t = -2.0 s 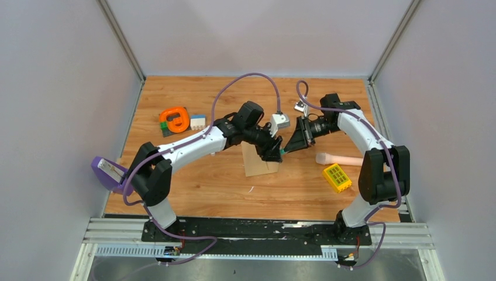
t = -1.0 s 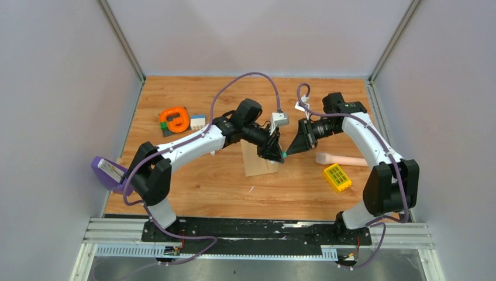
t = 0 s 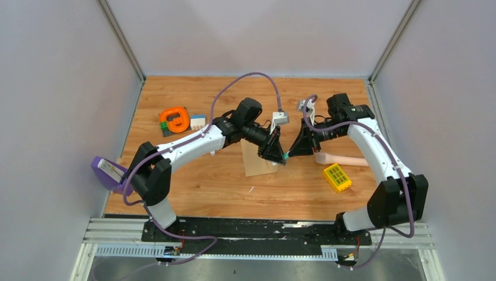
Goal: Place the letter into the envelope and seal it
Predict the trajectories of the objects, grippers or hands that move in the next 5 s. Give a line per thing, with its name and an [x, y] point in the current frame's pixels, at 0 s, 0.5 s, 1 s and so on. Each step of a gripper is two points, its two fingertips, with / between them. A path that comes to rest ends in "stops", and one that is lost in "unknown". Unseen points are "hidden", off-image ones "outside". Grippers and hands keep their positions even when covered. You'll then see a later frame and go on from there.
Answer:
green and white glue stick: [283, 158] [282, 154] [281, 153] [284, 165] [283, 168] stops
robot's left gripper: [286, 161]/[286, 164] [282, 156]/[283, 159] [281, 155]/[282, 158] [286, 169]/[286, 171] [287, 175]/[286, 177] [287, 176]/[286, 178] [286, 177]/[285, 179] [285, 178]/[284, 180] [284, 177]/[284, 179] [284, 172]/[284, 174] [284, 168]/[284, 171]
robot's right gripper: [289, 154]/[289, 151] [286, 151]/[287, 151] [287, 153]/[290, 148] [294, 166]/[292, 140] [294, 166]/[292, 154] [296, 173]/[293, 160] [292, 176]/[289, 166] [292, 176]/[289, 168] [291, 175]/[289, 170] [288, 175]/[287, 172] [294, 183]/[287, 162]

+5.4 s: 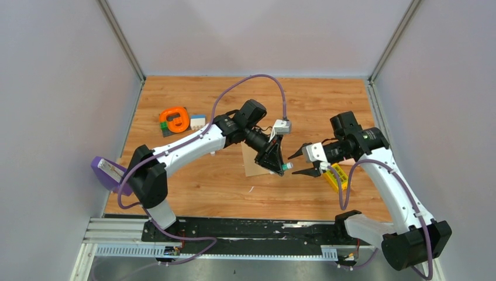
green and white glue stick: [282, 168] [282, 168] [281, 169] [281, 168] [280, 164] [278, 160] [278, 158] [281, 161] [282, 172] [283, 177] [282, 179]
robot's left gripper: [284, 172]/[284, 175] [284, 172]/[283, 175] [284, 172]/[283, 175] [283, 171]/[283, 174] [280, 167]/[281, 170] [276, 162]/[276, 165] [274, 156]/[275, 159] [281, 159]/[281, 162] [285, 175]/[284, 177] [286, 180]/[285, 182] [285, 182]/[284, 183]
robot's right gripper: [292, 173]/[288, 160] [291, 171]/[287, 160] [290, 170]/[287, 162] [289, 170]/[287, 165] [286, 167]/[285, 162] [282, 161]/[281, 158] [279, 156]/[279, 155] [291, 157]/[287, 148] [301, 176]/[301, 146] [295, 185]/[291, 161] [291, 182]/[288, 172]

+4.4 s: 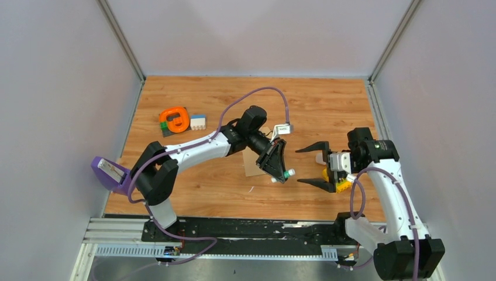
green and white glue stick: [284, 176] [283, 178] [281, 179] [279, 175] [277, 168] [278, 169] [280, 169] [279, 170] [278, 170] [277, 166] [277, 160]
robot's left gripper: [286, 180]/[285, 181] [286, 181]/[284, 182] [284, 184]/[282, 185] [281, 179]/[281, 181] [278, 167]/[278, 170] [282, 168]/[282, 171] [283, 173]/[283, 176] [281, 174]/[281, 176] [281, 173]/[280, 176] [279, 163]/[279, 166] [281, 162]/[280, 165]
robot's right gripper: [297, 180]/[295, 153] [292, 183]/[289, 171] [289, 181]/[287, 175] [286, 177]/[284, 172] [283, 165]/[281, 162] [287, 177]/[281, 162] [285, 174]/[282, 165] [284, 174]/[280, 164] [282, 170]/[280, 166] [284, 173]/[278, 157] [280, 163]/[275, 153]

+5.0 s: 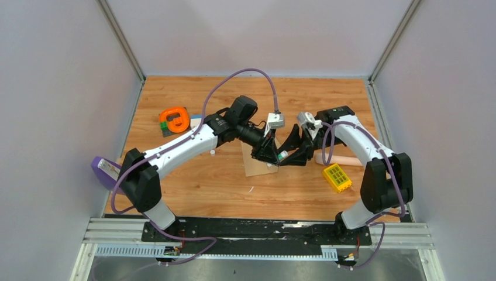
green and white glue stick: [277, 159] [277, 158] [277, 158] [278, 159] [274, 176] [270, 193] stops
robot's left gripper: [281, 162]/[280, 165] [281, 162]/[280, 165] [280, 161]/[280, 164] [281, 161]/[281, 164] [281, 157]/[281, 165] [265, 137]/[268, 148] [246, 148]/[251, 162] [240, 146]/[247, 161] [240, 159]/[245, 175] [225, 149]/[232, 163] [225, 149]/[232, 162]
robot's right gripper: [279, 163]/[275, 153] [280, 163]/[276, 152] [280, 159]/[277, 152] [282, 160]/[279, 153] [284, 154]/[283, 153] [292, 155]/[289, 139] [294, 160]/[292, 137] [296, 173]/[296, 148] [285, 186]/[277, 163] [281, 197]/[271, 182] [277, 195]/[269, 185]

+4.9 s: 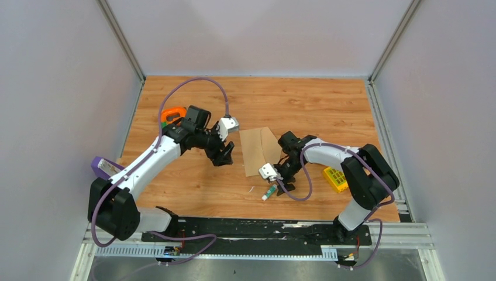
green and white glue stick: [270, 193] [269, 193] [265, 179] [263, 166] [264, 162] [262, 162] [260, 158] [257, 148] [259, 125] stops
robot's left gripper: [225, 149]/[232, 163] [225, 149]/[232, 163] [237, 126]/[243, 142] [249, 143]/[254, 158] [255, 157]/[259, 166] [258, 162]/[260, 167] [259, 165]/[260, 167] [255, 151]/[255, 154] [257, 129]/[259, 132] stops
robot's right gripper: [277, 195]/[269, 184] [273, 193]/[271, 190] [264, 175]/[262, 171] [268, 169]/[266, 165] [268, 164]/[266, 160] [265, 166]/[263, 161] [266, 170]/[262, 156] [272, 151]/[274, 126] [277, 125]/[278, 110] [265, 112]/[269, 109] [257, 121]/[258, 121]

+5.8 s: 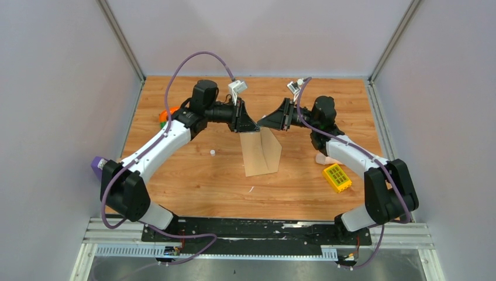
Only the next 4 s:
green and white glue stick: [258, 125] [260, 128] [262, 130] [264, 134] [263, 138] [262, 143] stops
robot's left gripper: [257, 127]/[259, 128] [254, 125]/[260, 132] [215, 100]/[230, 109] [223, 116]/[239, 128] [229, 119]/[243, 132] [234, 124]/[246, 138] stops
robot's right gripper: [257, 122]/[258, 122] [257, 121]/[257, 121] [263, 118]/[265, 116] [261, 136]/[262, 132] [256, 146]/[257, 142] [257, 149]/[258, 145] [257, 152]/[258, 148] [255, 149]/[256, 145] [256, 145]/[257, 142]

